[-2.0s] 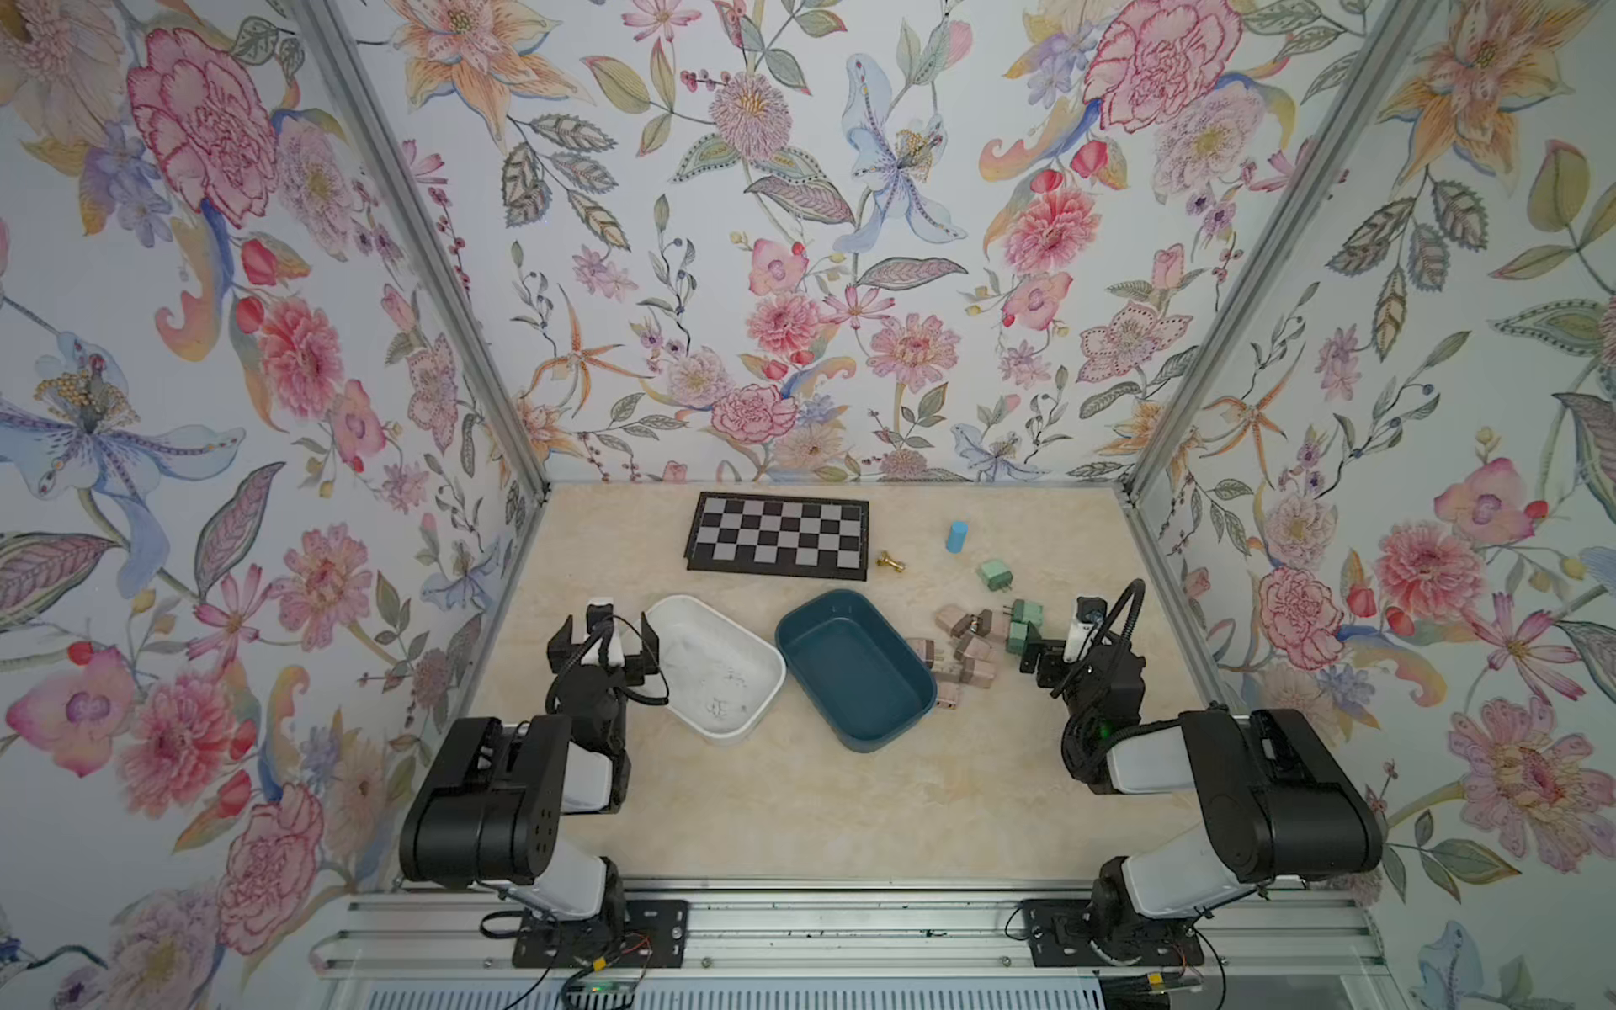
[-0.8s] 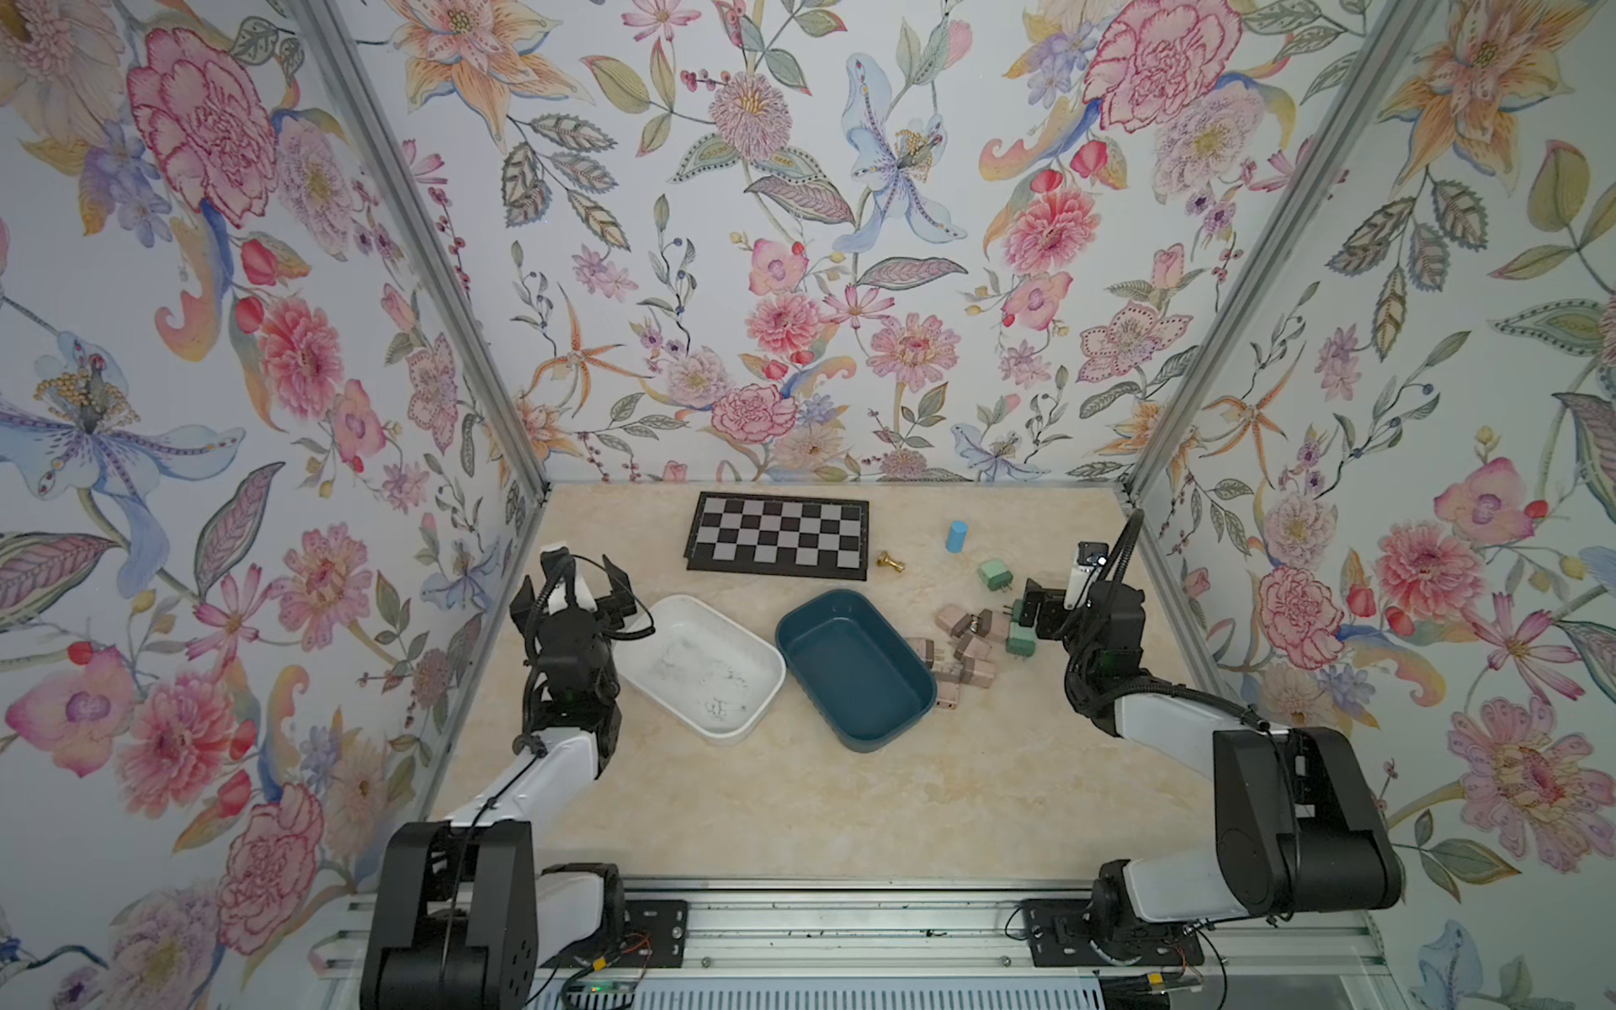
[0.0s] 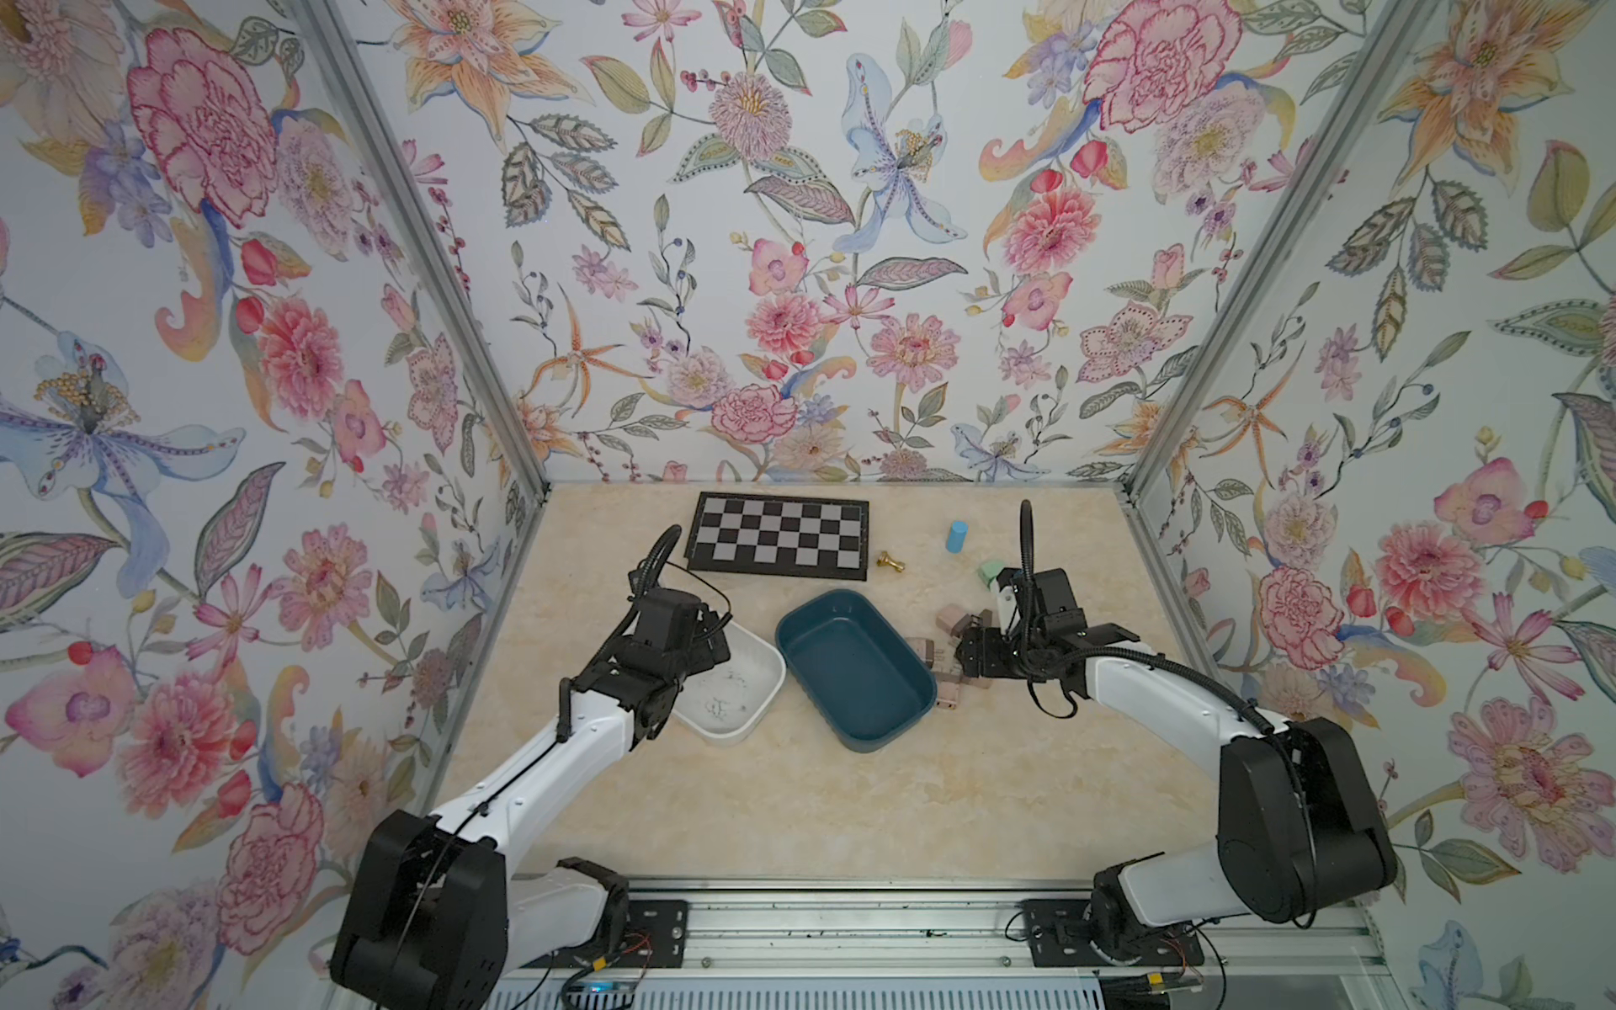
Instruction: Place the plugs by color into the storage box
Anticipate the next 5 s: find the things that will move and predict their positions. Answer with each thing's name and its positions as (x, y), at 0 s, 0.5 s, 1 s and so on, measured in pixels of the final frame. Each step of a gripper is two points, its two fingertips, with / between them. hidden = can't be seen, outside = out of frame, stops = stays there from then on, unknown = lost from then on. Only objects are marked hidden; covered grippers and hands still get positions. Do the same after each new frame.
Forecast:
pink plug: (980, 672) hidden hidden hidden hidden hidden (866, 621) hidden (816, 659) stops
right gripper: (960, 667)/(962, 639) (939, 679)/(942, 651) (960, 684)/(962, 654) (970, 685)/(972, 658) (970, 674)/(972, 649) (962, 674)/(967, 651) (869, 641)/(868, 614) (823, 677)/(815, 654) (839, 680)/(826, 649) (941, 672)/(941, 640) (935, 695)/(932, 667)

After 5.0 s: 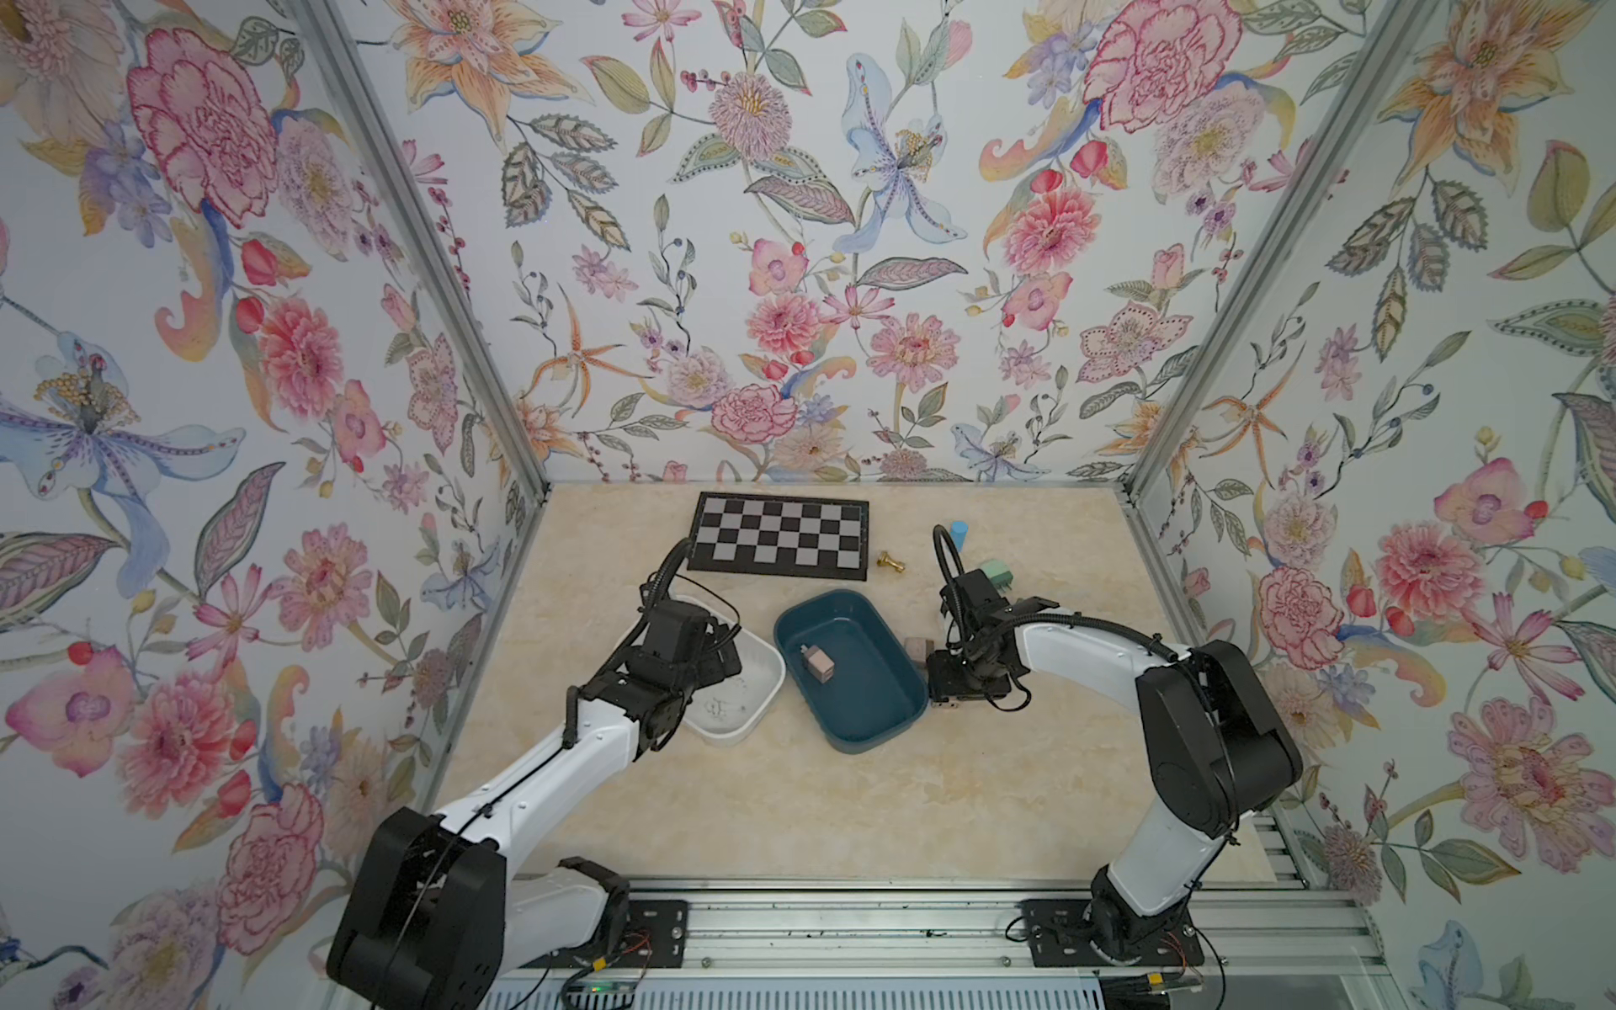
white storage box: (699, 667) (699, 667) (699, 667) (699, 667) (699, 667) (690, 672) (667, 683) stops
teal storage box: (853, 669) (853, 669) (853, 669) (853, 669) (853, 669) (852, 671) (838, 673) (824, 676) stops
pink plug: (818, 662) (818, 662) (816, 662) (812, 664) (805, 664) (805, 664) (796, 664) (785, 664) stops
pink plug: (944, 689) hidden hidden hidden (838, 656) (838, 656) (830, 660) stops
left gripper: (710, 634)/(740, 662) (710, 634)/(740, 662) (710, 634)/(739, 662) (710, 637)/(735, 666) (710, 654)/(725, 687) (670, 692)/(683, 714) (638, 697)/(651, 719) (650, 679)/(664, 705) (672, 664)/(687, 694) (679, 659)/(694, 689) (683, 655)/(698, 685)
right gripper: (934, 697)/(932, 669) (888, 668)/(884, 642) (851, 657)/(845, 633) (839, 664)/(832, 640) (879, 636)/(874, 609) (870, 667)/(866, 641) (868, 679)/(865, 652) (899, 667)/(895, 635) (917, 689)/(909, 659) (917, 669)/(909, 641) (915, 655)/(907, 629)

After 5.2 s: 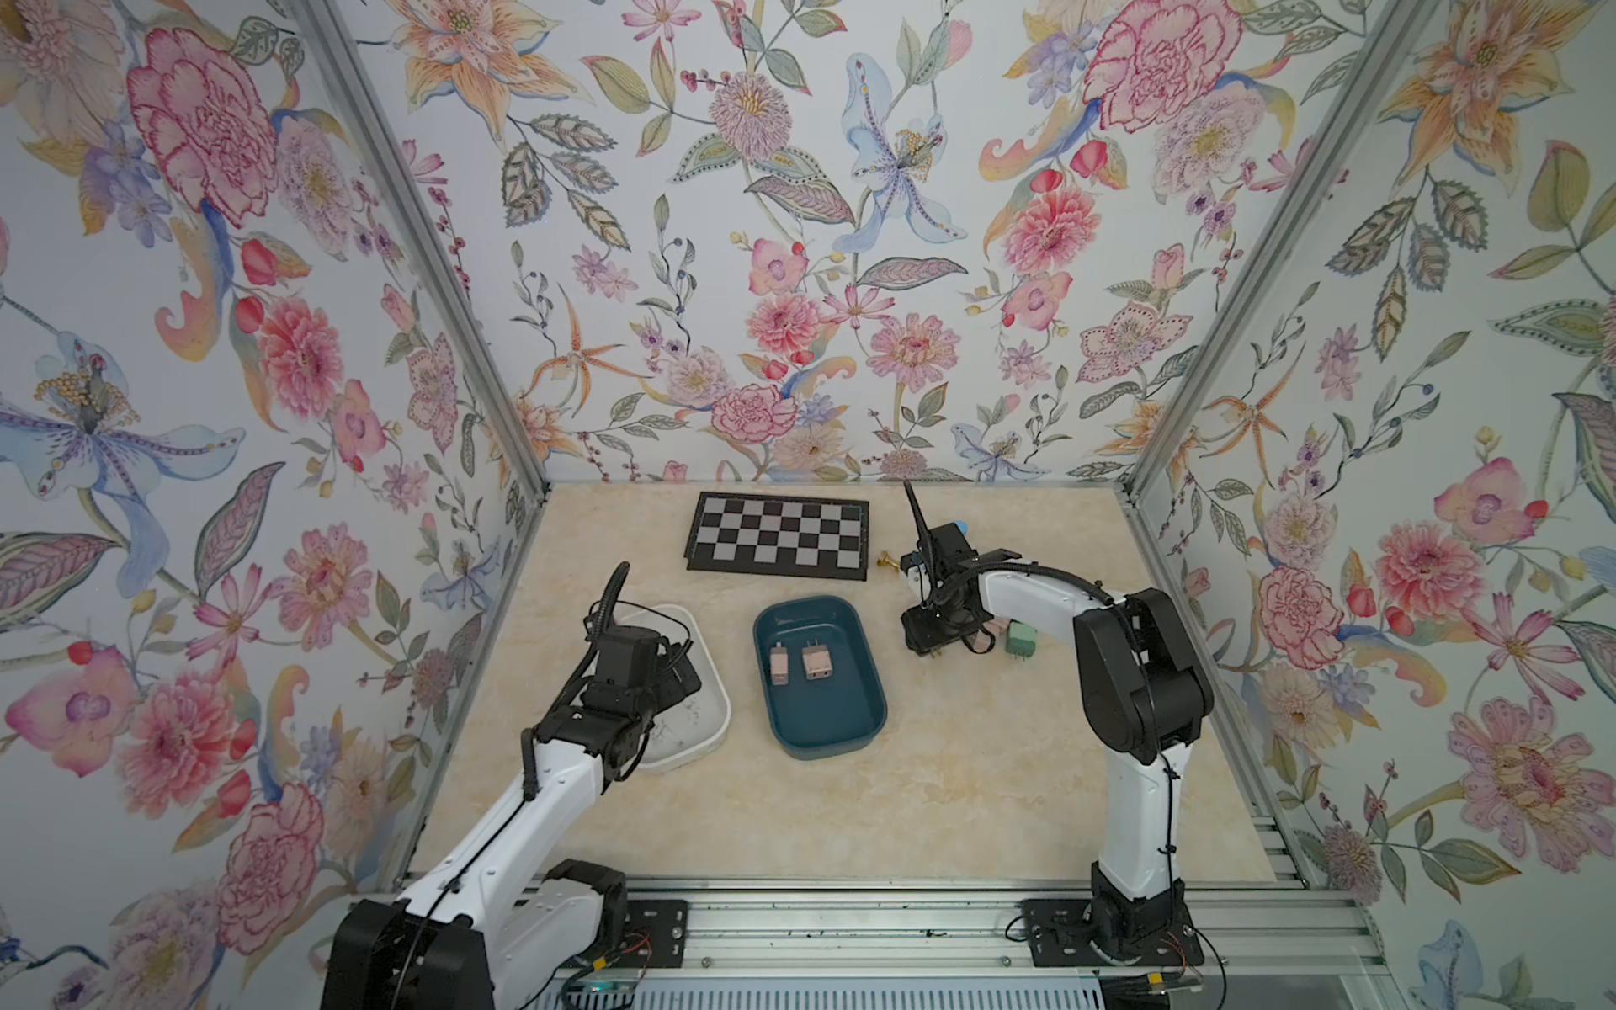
pink plug: hidden (922, 649) hidden hidden (805, 715) stops
pink plug: hidden hidden hidden hidden hidden (977, 639) (974, 644) (965, 656) (934, 663) (897, 684) (861, 706)
right gripper: (914, 651)/(906, 626) (890, 664)/(882, 642) (832, 695)/(822, 675) (802, 723)/(790, 699) (852, 690)/(842, 661) (938, 633)/(935, 603) (949, 641)/(943, 614) (945, 660)/(938, 634) (922, 666)/(914, 643) (885, 689)/(874, 665) (848, 713)/(834, 688)

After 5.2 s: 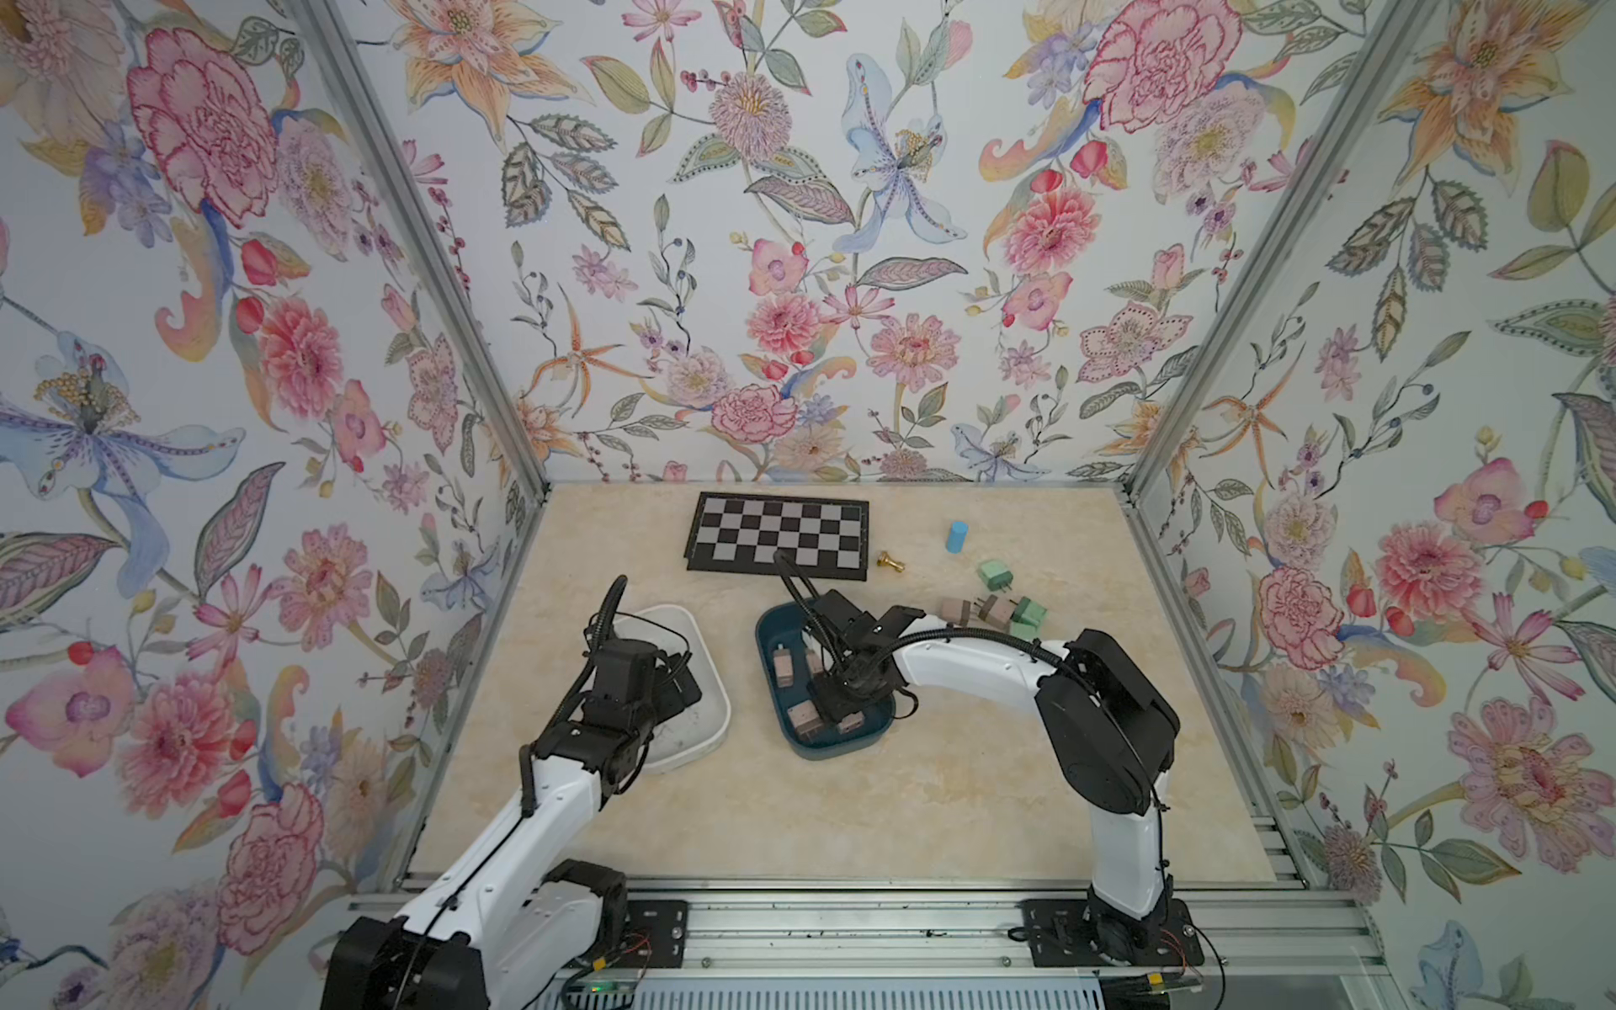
pink plug: (952, 611) hidden hidden (952, 619) (952, 630) (951, 638) (939, 646) hidden hidden hidden (818, 654)
right gripper: (833, 722)/(818, 697) (895, 650)/(885, 621) (919, 620)/(912, 591) (922, 620)/(914, 593) (935, 629)/(925, 604) (935, 642)/(928, 618) (911, 647)/(903, 624) (818, 649)/(808, 626) (815, 662)/(805, 639) (813, 677)/(795, 646) (886, 596)/(879, 563)

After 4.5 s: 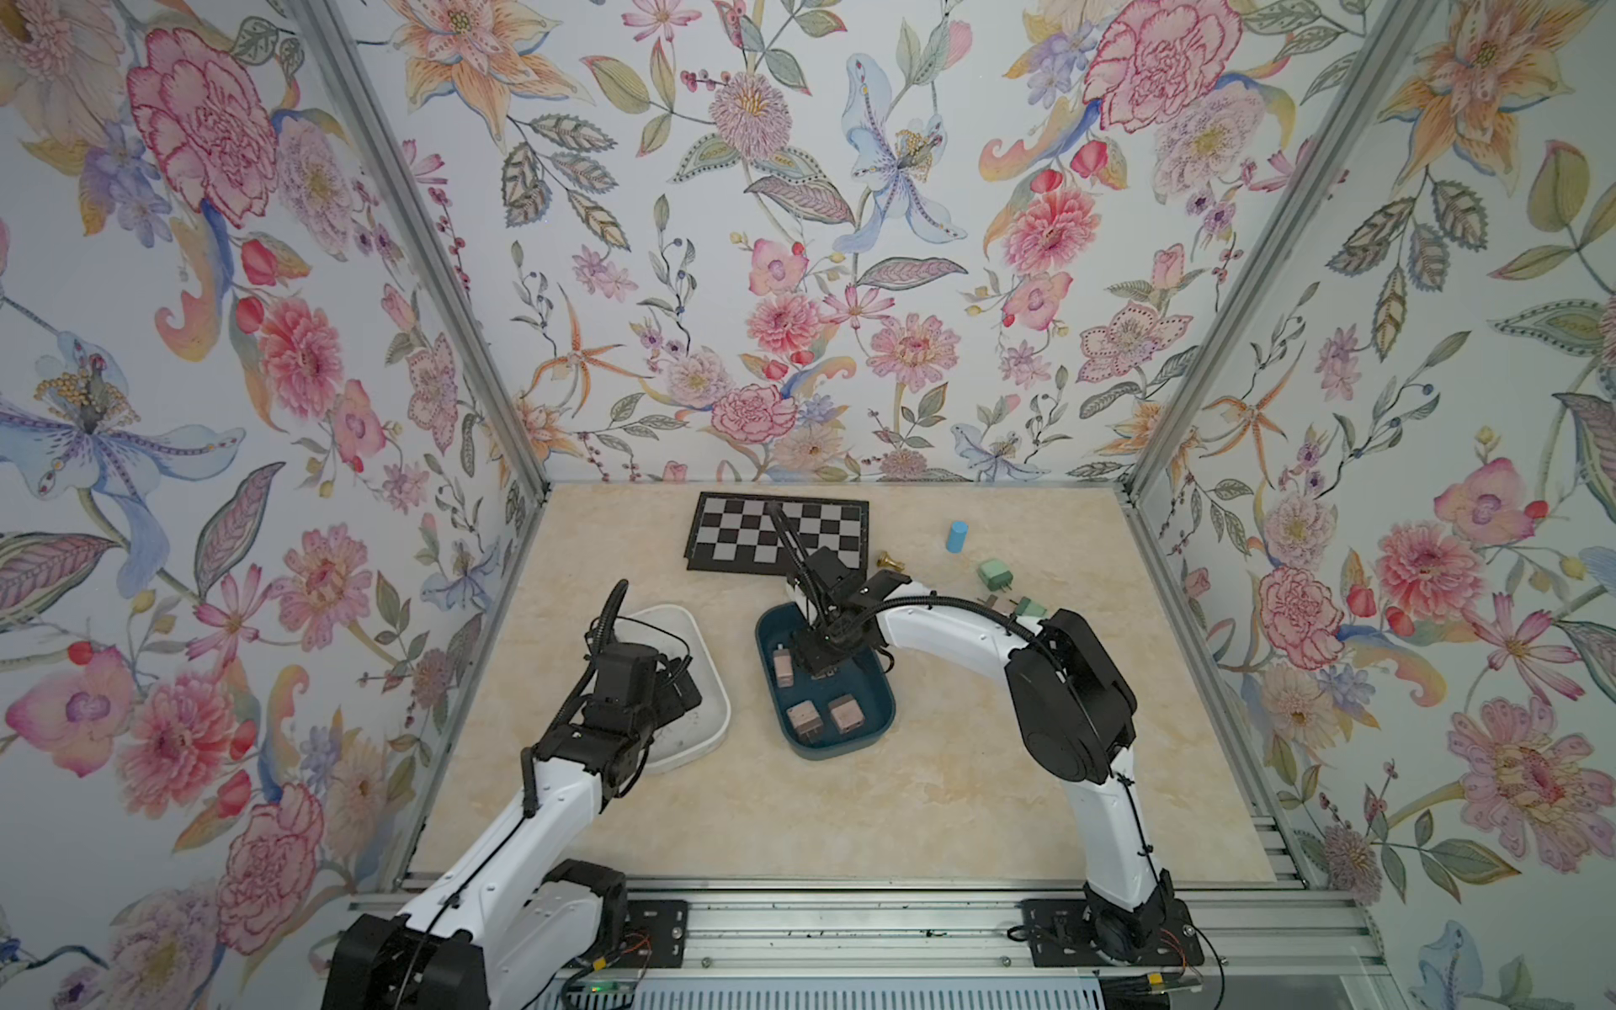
pink plug: hidden (997, 611) (997, 611) (991, 614) (978, 624) (944, 631) hidden hidden hidden hidden (846, 707)
right gripper: (813, 677)/(795, 646) (886, 596)/(879, 563) (970, 611)/(965, 581) (970, 617)/(963, 589) (962, 627)/(954, 601) (932, 634)/(924, 611) (851, 679)/(841, 656) (836, 707)/(823, 684) (834, 714)/(819, 688) (842, 703)/(827, 675) (865, 661)/(857, 634)

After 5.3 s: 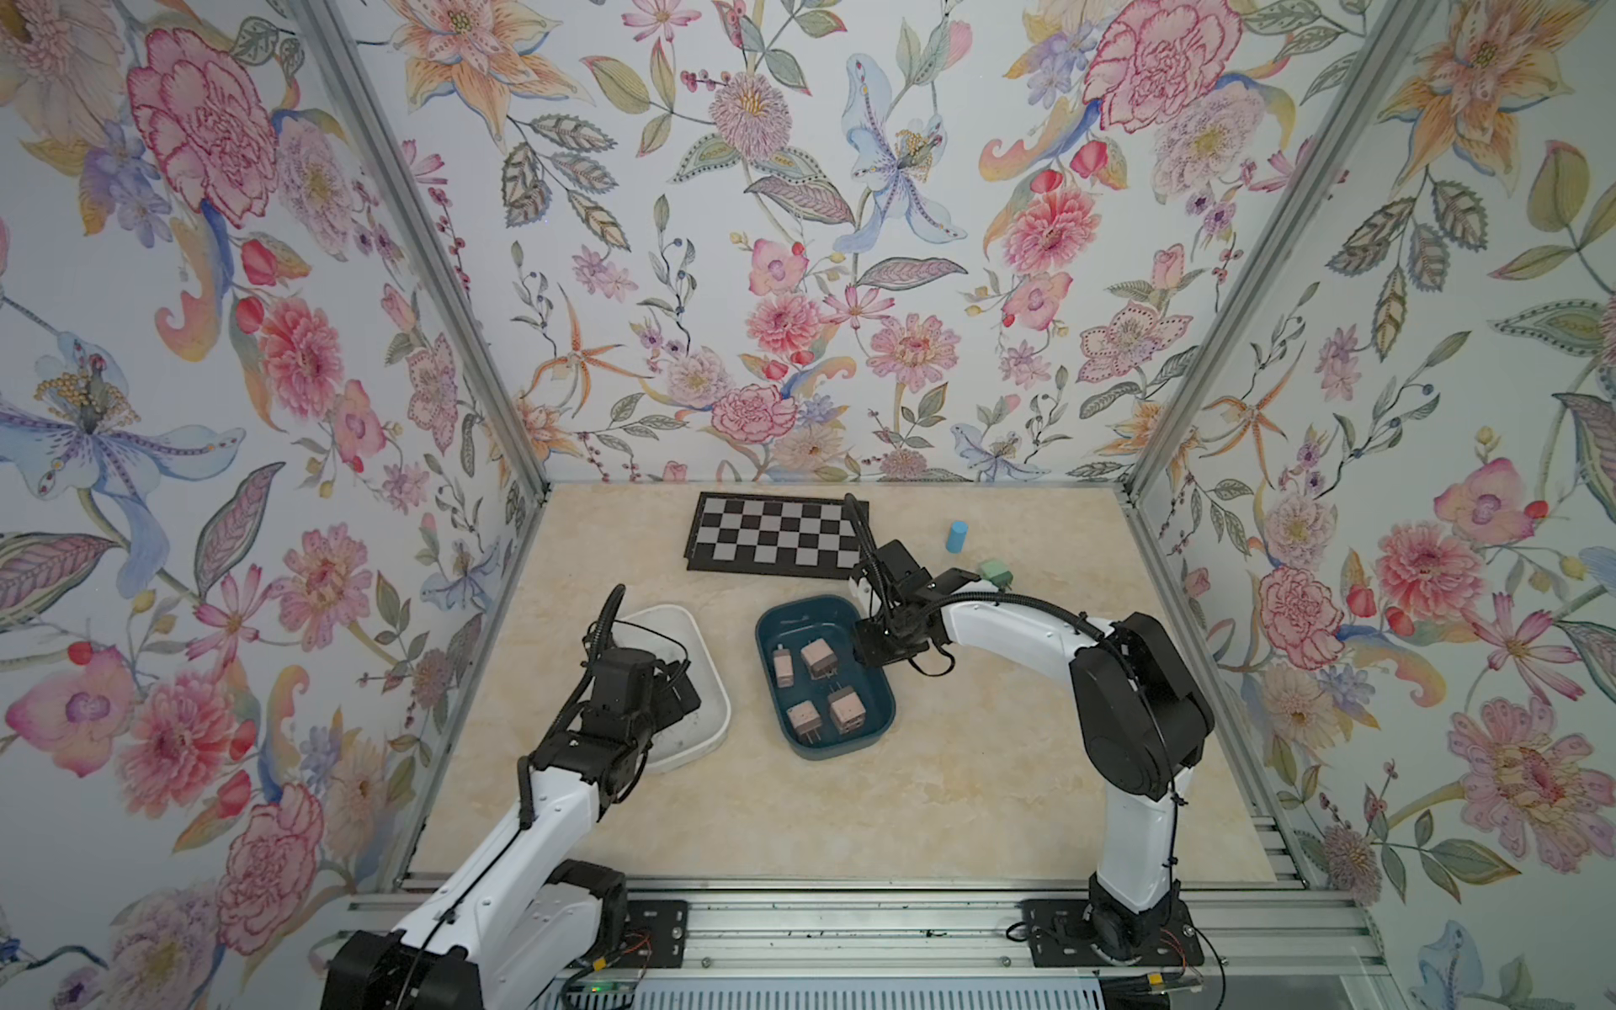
white storage box: (662, 687) (662, 687) (662, 687) (662, 687) (662, 687) (674, 682) (701, 674) (722, 668) stops
teal storage box: (826, 677) (904, 674) (917, 659) (885, 637) (869, 626) stops
pink plug: (783, 664) (861, 654) (874, 641) (844, 623) (828, 614) (828, 614) (828, 614) (828, 614) hidden hidden hidden
pink plug: (821, 662) (891, 659) (902, 645) (870, 626) (853, 616) (853, 616) (853, 616) (853, 616) hidden hidden hidden
pink plug: (803, 717) (874, 707) (889, 694) (861, 675) (846, 664) (846, 664) (846, 664) (846, 664) hidden hidden hidden
pink plug: (846, 715) (909, 715) (923, 698) (895, 673) (879, 662) (879, 662) (879, 662) (879, 662) hidden hidden hidden
pink plug: (818, 654) (889, 649) (900, 637) (868, 618) (851, 609) (851, 609) (851, 609) (851, 609) hidden hidden (851, 609)
pink plug: (846, 707) (906, 704) (923, 689) (894, 666) (876, 654) (876, 654) (876, 654) (876, 654) hidden hidden hidden
left gripper: (684, 672)/(699, 702) (687, 674)/(702, 704) (687, 674)/(702, 704) (685, 673)/(701, 703) (696, 660)/(709, 695) (745, 643)/(753, 683) (802, 636)/(807, 676) (787, 617)/(796, 657) (701, 616)/(718, 657) (651, 648)/(671, 685) (649, 656)/(669, 694)
right gripper: (866, 664)/(858, 641) (952, 664)/(947, 641) (965, 644)/(961, 622) (923, 618)/(919, 595) (933, 606)/(933, 579) (990, 619)/(993, 588) (1011, 639)/(1014, 610) (990, 640)/(988, 613) (878, 653)/(870, 628) (742, 681)/(730, 659) (722, 679)/(710, 656)

